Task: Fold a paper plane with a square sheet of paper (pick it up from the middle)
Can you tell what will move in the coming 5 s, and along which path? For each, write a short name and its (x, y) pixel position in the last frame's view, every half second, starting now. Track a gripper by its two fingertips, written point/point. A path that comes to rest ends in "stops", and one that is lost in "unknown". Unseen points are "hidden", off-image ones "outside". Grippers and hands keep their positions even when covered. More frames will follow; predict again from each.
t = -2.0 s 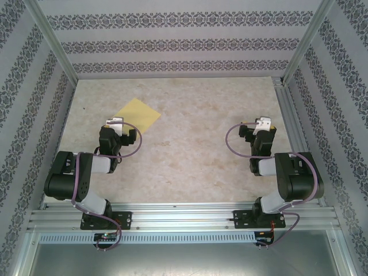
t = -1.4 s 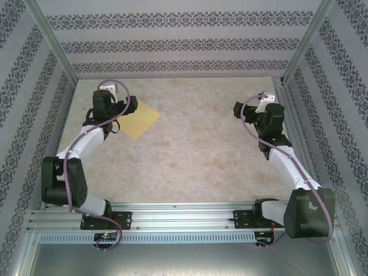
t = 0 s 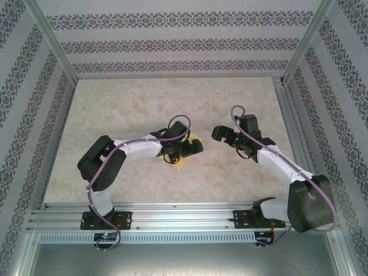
yellow sheet of paper: (175, 145) (175, 145) (175, 145) (179, 148) (182, 150) (182, 150) (182, 150) (181, 149) (180, 149) (179, 149) (179, 142)
robot's left gripper: (182, 158)/(199, 150) (161, 130)/(177, 122) (160, 147)/(174, 141) (163, 155)/(177, 148) (179, 161)/(193, 154) (132, 149)/(147, 138) (127, 151)/(144, 141) (129, 152)/(145, 143) stops
robot's right gripper: (214, 133)/(230, 139) (196, 137)/(208, 144) (185, 134)/(196, 141) (185, 129)/(196, 136) (187, 122)/(200, 127) (180, 132)/(199, 133) (174, 145)/(192, 147) (173, 147)/(190, 149) (175, 147)/(187, 148) (175, 144)/(183, 144) (172, 138)/(180, 140)

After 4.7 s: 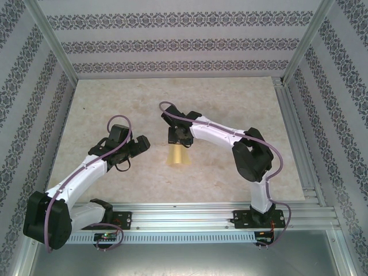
yellow sheet of paper: (179, 148) (179, 139) (189, 141) (198, 144) stops
robot's left gripper: (129, 154)/(146, 145) (134, 152)/(150, 142) (146, 148)/(161, 139) (164, 145)/(179, 138) (177, 141)/(186, 137) (180, 140)/(187, 137) (181, 141)/(188, 138) (181, 141)/(188, 138) (182, 141)/(188, 139) stops
robot's right gripper: (173, 141)/(181, 142) (178, 136)/(185, 139) (194, 138)/(203, 143) (203, 142)/(215, 147) (205, 143)/(217, 148) (203, 143)/(216, 148) stops

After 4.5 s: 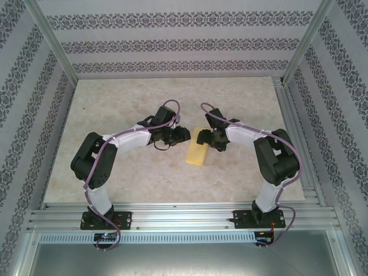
robot's left gripper: (184, 141)/(190, 139) (184, 141)/(190, 139) (189, 141)/(193, 139) (194, 142)/(196, 140) (195, 143)/(195, 142) stops
robot's right gripper: (200, 142)/(215, 147) (201, 143)/(215, 147) (201, 143)/(215, 147) (201, 143)/(215, 147) (201, 143)/(215, 147) (200, 143)/(215, 147) (202, 135)/(206, 137) (202, 145)/(206, 147) (202, 147)/(206, 149) (202, 151)/(207, 153) (203, 150)/(207, 152)

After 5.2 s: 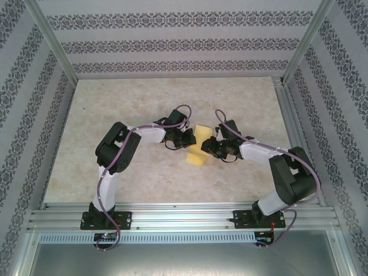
robot's right gripper: (202, 149)/(206, 152) (202, 155)/(206, 157) (199, 158)/(204, 160) (198, 157)/(202, 159) (197, 162)/(201, 164) (197, 162)/(202, 165) (199, 158)/(203, 160) (204, 153)/(208, 156) (203, 142)/(207, 144) (204, 147)/(208, 150) (204, 139)/(208, 142)

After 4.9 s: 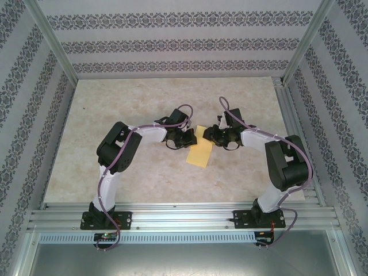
robot's right gripper: (203, 137)/(207, 140) (205, 142)/(209, 145) (205, 137)/(209, 139) (206, 134)/(210, 137) (206, 133)/(210, 136) (208, 126)/(211, 129) (209, 132)/(213, 134) (210, 126)/(213, 128) (210, 130)/(214, 133) (210, 129)/(214, 132) (208, 136)/(211, 139)

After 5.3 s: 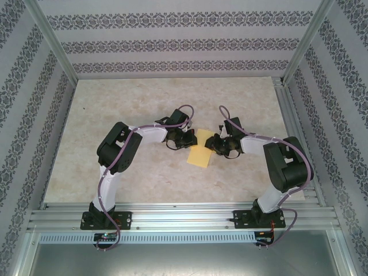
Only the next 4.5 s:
robot's left gripper: (196, 146)/(196, 145) (196, 146)/(196, 145) (196, 146)/(197, 145) (196, 146)/(197, 145) (196, 146)/(197, 145) (196, 146)/(197, 146) (197, 146)/(197, 146) (197, 146)/(197, 146) (190, 146)/(195, 144) (168, 144)/(174, 141)
robot's right gripper: (205, 146)/(208, 148) (204, 146)/(208, 149) (204, 158)/(207, 161) (201, 164)/(205, 166) (210, 137)/(214, 140) (208, 133)/(212, 136) (209, 130)/(213, 132) (209, 130)/(213, 133) (212, 130)/(221, 135) (204, 140)/(215, 144)

